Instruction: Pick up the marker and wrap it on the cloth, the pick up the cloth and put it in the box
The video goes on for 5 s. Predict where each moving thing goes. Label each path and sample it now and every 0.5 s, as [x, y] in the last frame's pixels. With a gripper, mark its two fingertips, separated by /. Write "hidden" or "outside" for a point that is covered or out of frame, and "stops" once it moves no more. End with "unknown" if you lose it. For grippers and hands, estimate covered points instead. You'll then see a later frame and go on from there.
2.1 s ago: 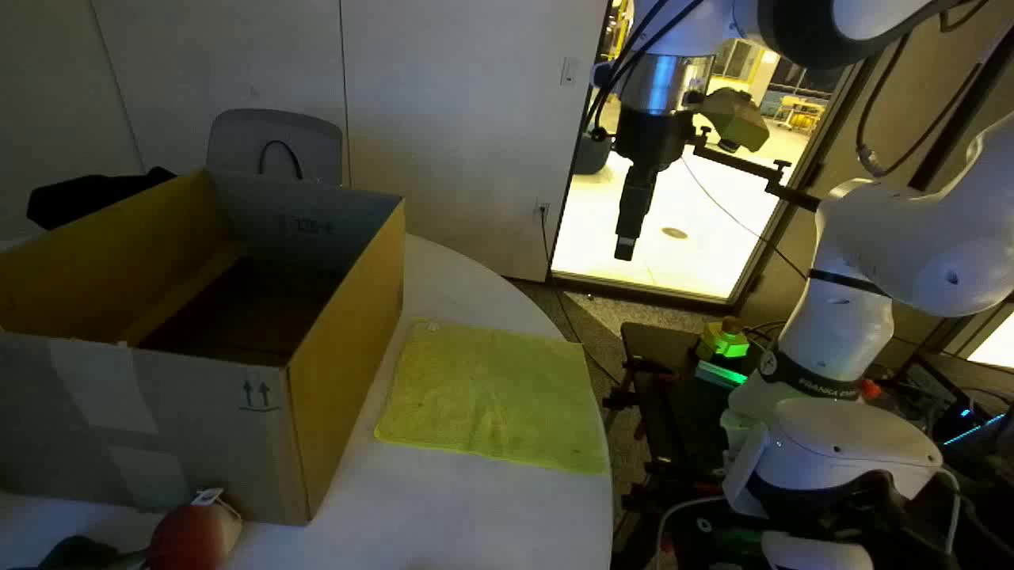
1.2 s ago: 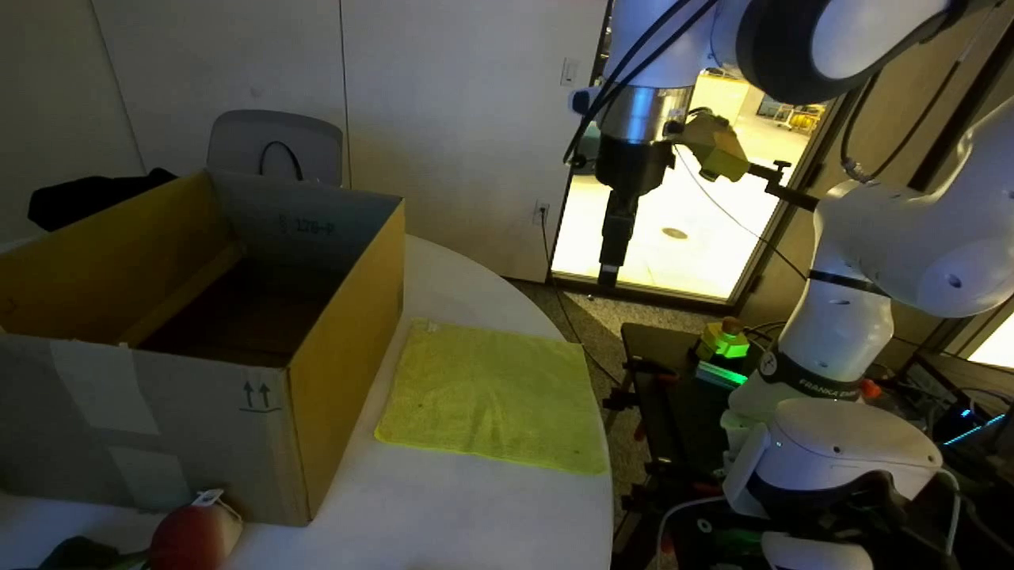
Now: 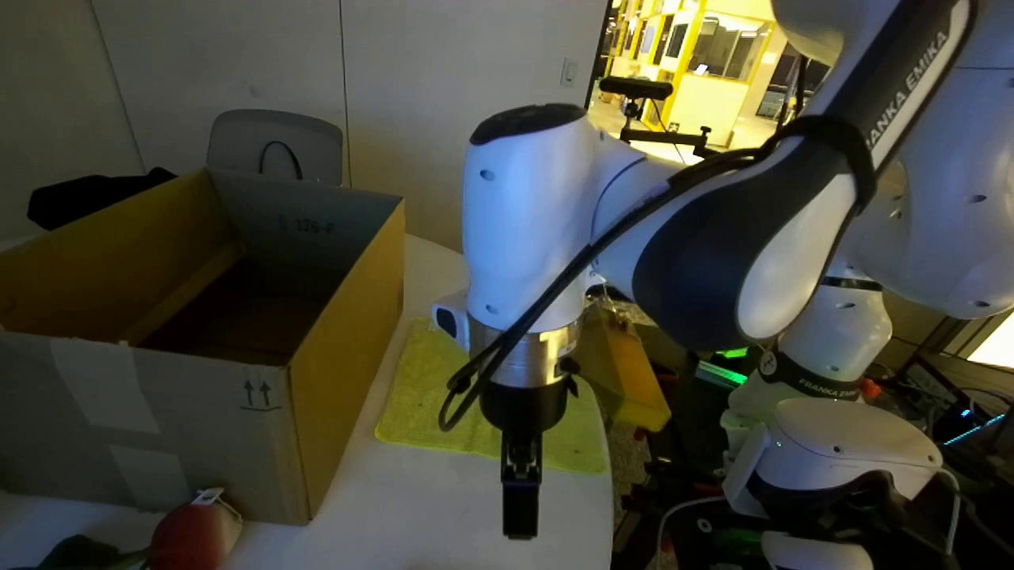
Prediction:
black and white marker: hidden hidden hidden hidden hidden hidden hidden [455, 520] [466, 421] [478, 381] [486, 370]
gripper: [519, 451]/[518, 526] [496, 540]/outside [473, 563]/outside outside [449, 563]/outside outside outside [447, 516]/[446, 532] [461, 417]/[459, 429] [474, 368]/[471, 378] [488, 366]/[485, 375]

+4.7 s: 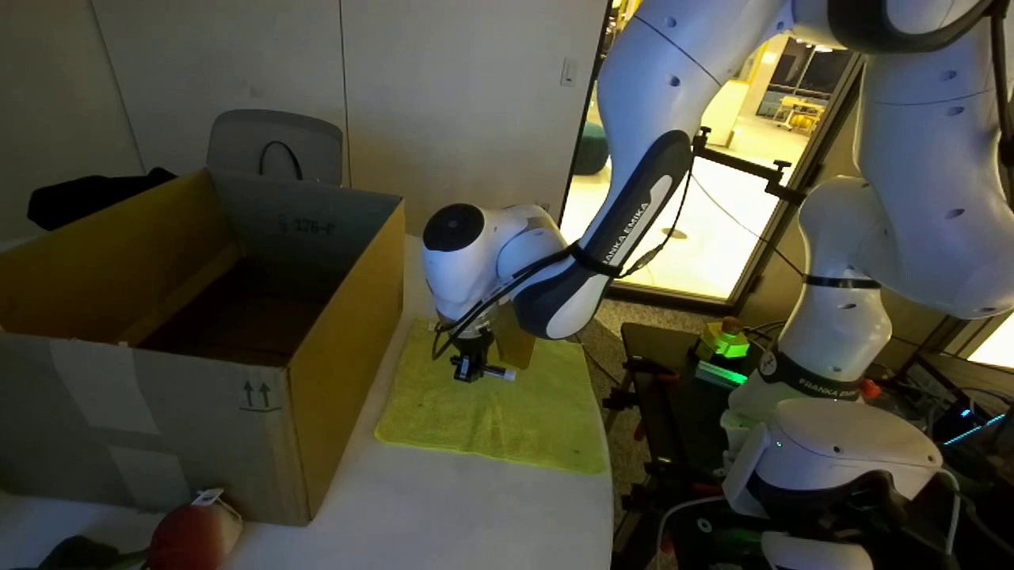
black and white marker: [483, 369] [489, 372] [490, 377] [488, 378] hidden hidden hidden hidden [483, 389] hidden hidden
gripper: [480, 364]/[477, 373] [490, 368]/[487, 376] [491, 356]/[482, 383] [481, 352]/[464, 393] [484, 398]/[470, 444] [488, 420]/[478, 466] [485, 431]/[479, 464] [483, 447]/[482, 453] [484, 430]/[483, 434] [491, 384]/[490, 387] [500, 357]/[498, 360]

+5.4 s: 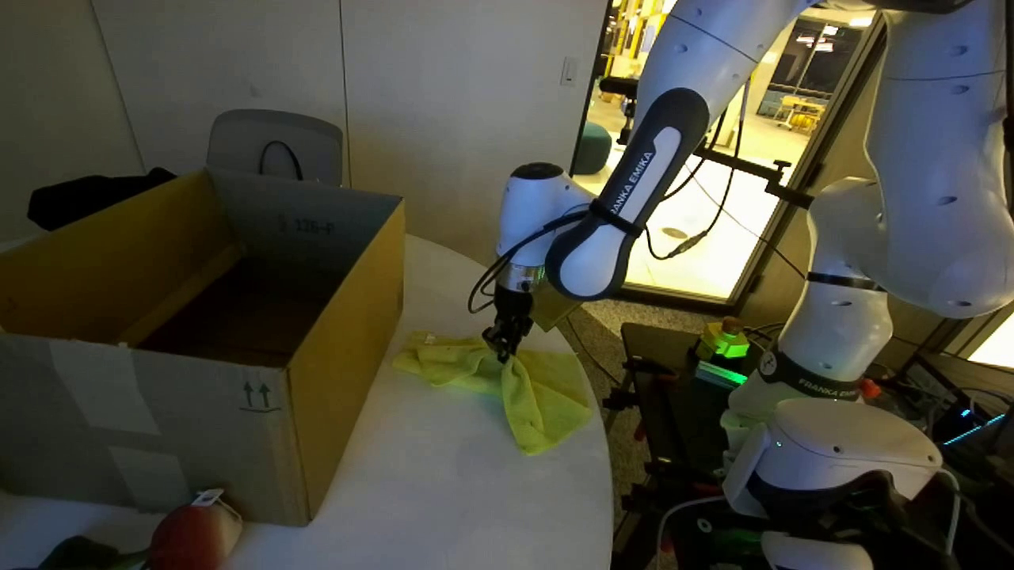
gripper: [508, 356]/[503, 361] [520, 348]/[497, 365] [542, 336]/[514, 357] [566, 347]/[547, 375] [569, 353]/[559, 386] [571, 364]/[566, 398] [571, 372]/[568, 406] [570, 373]/[568, 407] [568, 385]/[567, 402] [567, 391]/[567, 395] [555, 369]/[555, 373]

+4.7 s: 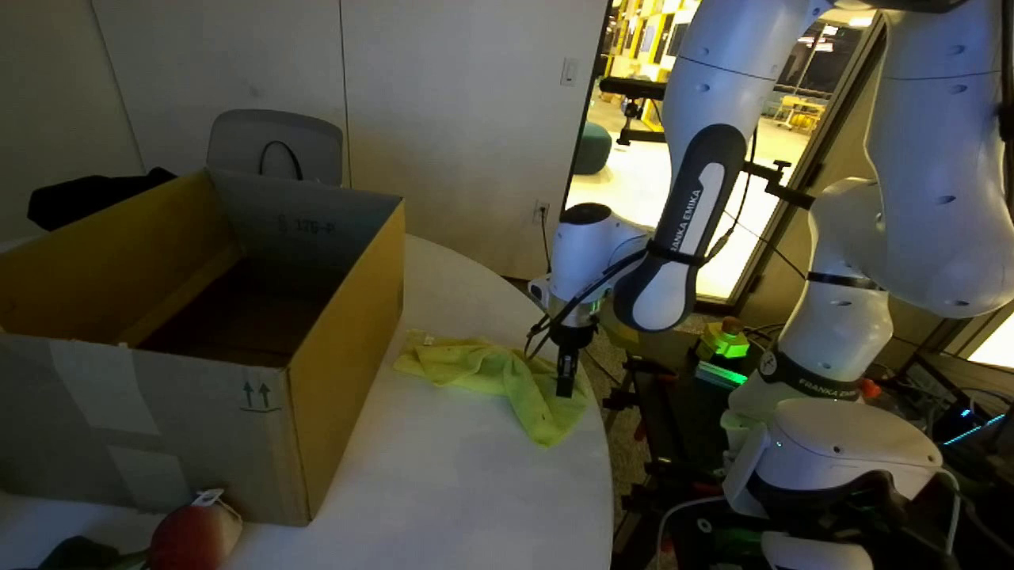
yellow cloth: [502, 382] [495, 373] [480, 355] [457, 358] [438, 367] [421, 374] stops
gripper: [564, 385]/[564, 389] [542, 351]/[542, 355] [517, 318]/[515, 321] [479, 322]/[475, 323] [445, 347]/[439, 348] [444, 351]/[427, 352] [456, 326]/[417, 334] [463, 299]/[426, 316] [470, 292]/[448, 324] [447, 303]/[429, 341] [445, 333]/[426, 372]

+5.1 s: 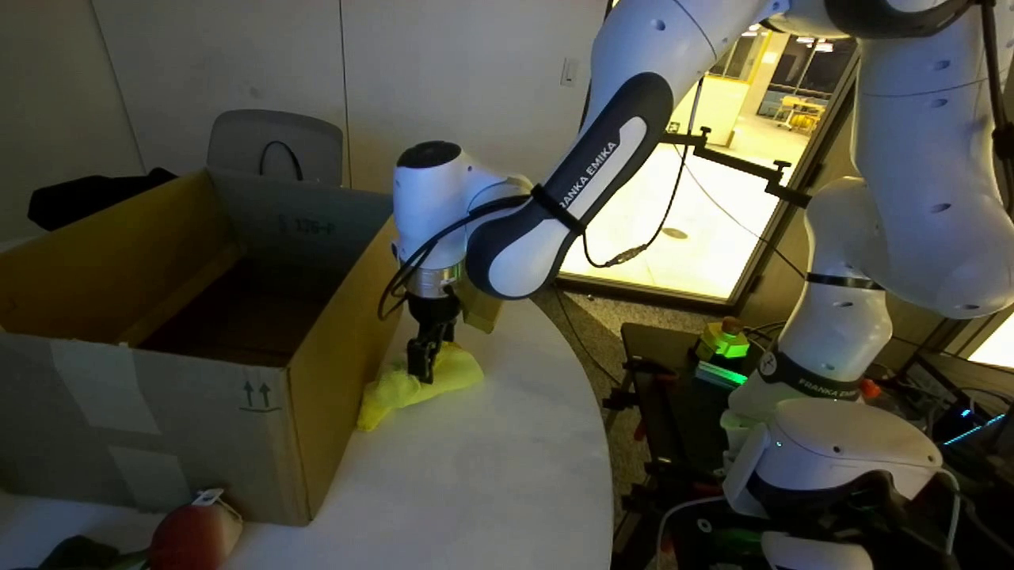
black and white marker: hidden hidden hidden hidden [412, 363] [432, 354] [434, 290] [394, 203] [313, 178] [260, 195] hidden
yellow cloth: [420, 375] [418, 380] [418, 380] [419, 377] [420, 374] [437, 367] [446, 316] [410, 246] [334, 228] [273, 288] [261, 358]
gripper: [446, 340]/[427, 379] [449, 355]/[428, 390] [448, 359]/[427, 392] [444, 367]/[429, 392] [441, 374]/[435, 383] [463, 367]/[458, 375] [470, 307]/[465, 315] [430, 239]/[421, 245] [356, 213]/[342, 217] [292, 262]/[270, 269] [294, 259]/[235, 283]

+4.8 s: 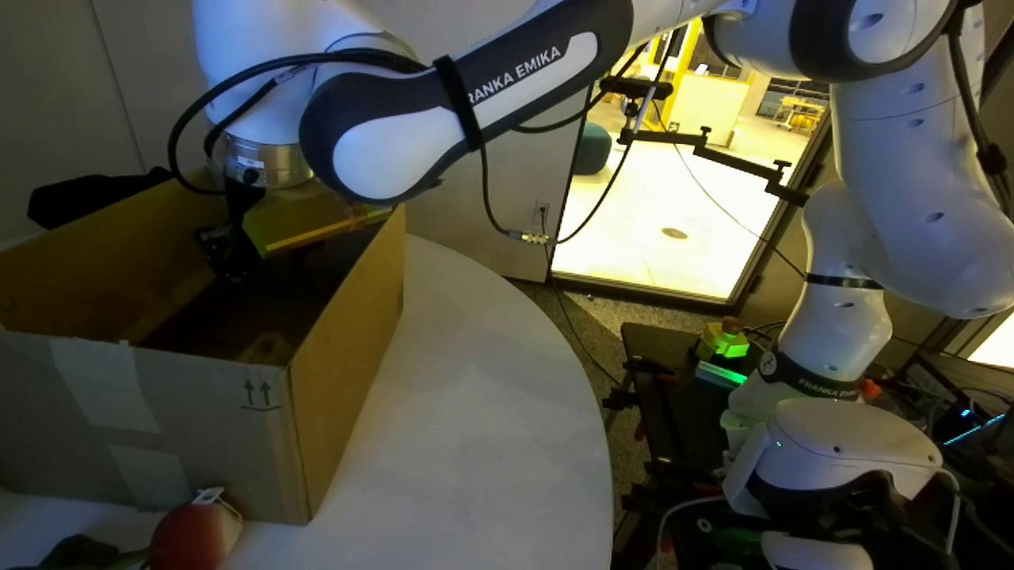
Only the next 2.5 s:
gripper: [294, 269]/[248, 286] [292, 244]/[228, 274] [338, 221]/[284, 253] [449, 194]/[413, 227] [565, 205]/[545, 239] [621, 221]/[607, 256]

